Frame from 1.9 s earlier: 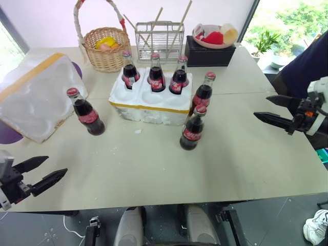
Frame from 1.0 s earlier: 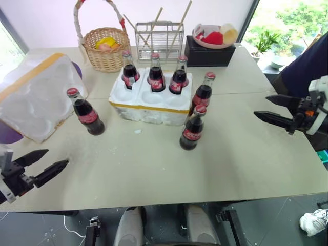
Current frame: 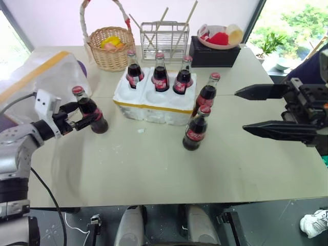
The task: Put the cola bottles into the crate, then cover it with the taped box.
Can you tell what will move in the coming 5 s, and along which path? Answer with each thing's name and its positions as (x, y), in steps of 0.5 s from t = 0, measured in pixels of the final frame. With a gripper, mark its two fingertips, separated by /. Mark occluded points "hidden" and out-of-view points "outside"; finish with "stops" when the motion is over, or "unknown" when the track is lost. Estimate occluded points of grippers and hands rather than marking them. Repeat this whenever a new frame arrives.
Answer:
glass cola bottle: (91, 111) (89, 116) (92, 71) (130, 79) (131, 86) (130, 84) (128, 84) (125, 85) stops
glass cola bottle: (196, 130) (194, 130) (201, 130) (200, 130) (200, 130) (197, 129) (195, 121) (192, 113) (182, 86) (158, 80) (153, 87)
white foam box with yellow tape: (41, 94) (39, 95) (49, 91) (45, 91) (45, 91) (44, 92) (41, 94) (38, 95) stops
left gripper: (82, 103)/(98, 114) (86, 113)/(102, 121) (101, 72)/(114, 82) (132, 81)/(143, 91) (126, 81)/(139, 96) (126, 115)/(128, 140) (126, 115)/(130, 138) (126, 114)/(132, 136) (122, 113)/(131, 133) (117, 109)/(128, 129) (123, 106)/(134, 126)
right gripper: (234, 94)/(242, 128) (232, 94)/(238, 126) (232, 97)/(233, 126) (236, 100)/(231, 126) (240, 112)/(232, 133) (221, 128)/(211, 148) (209, 118)/(197, 135) (196, 109)/(183, 123) (176, 85)/(162, 95) (155, 83)/(142, 90) (175, 87)/(161, 97)

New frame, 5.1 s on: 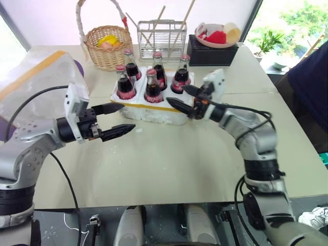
glass cola bottle: (203, 96) (200, 96) (201, 96) (203, 95) (192, 86) (179, 84) (180, 86) (181, 89) (180, 90) (180, 90) (183, 91)
white foam box with yellow tape: (38, 94) (36, 96) (36, 96) (36, 96) (36, 96) (36, 96) (37, 95) (39, 94) (40, 93) (41, 85) (41, 51)
left gripper: (125, 105)/(136, 125) (136, 98)/(145, 119) (136, 99)/(146, 119) (134, 98)/(143, 119) (131, 98)/(141, 118) (129, 97)/(139, 117) (82, 108)/(86, 125) (35, 119)/(32, 132) (16, 131)/(9, 138) (22, 121)/(17, 128) (18, 87)/(22, 95)
right gripper: (181, 87)/(166, 98) (227, 106)/(208, 110) (215, 97)/(198, 103) (206, 92)/(191, 96) (193, 84)/(178, 90) (179, 84)/(166, 92) (200, 78)/(186, 88) (222, 72)/(206, 84) (240, 69)/(224, 83) (243, 80)/(228, 97) (237, 91)/(222, 108)

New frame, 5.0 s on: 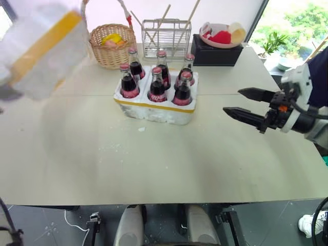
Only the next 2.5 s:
white foam box with yellow tape: (41, 51) (131, 13) (162, 48) (159, 59) (157, 69) (156, 73)
left gripper: (18, 87)/(22, 95) (72, 33)/(77, 44) (106, 35)/(111, 46) (93, 57)/(103, 72) (80, 80)/(95, 98) (71, 89)/(86, 104)
right gripper: (237, 91)/(222, 108) (241, 86)/(224, 103) (244, 84)/(225, 99) (243, 88)/(225, 103) (243, 91)/(225, 107) (240, 94)/(224, 110)

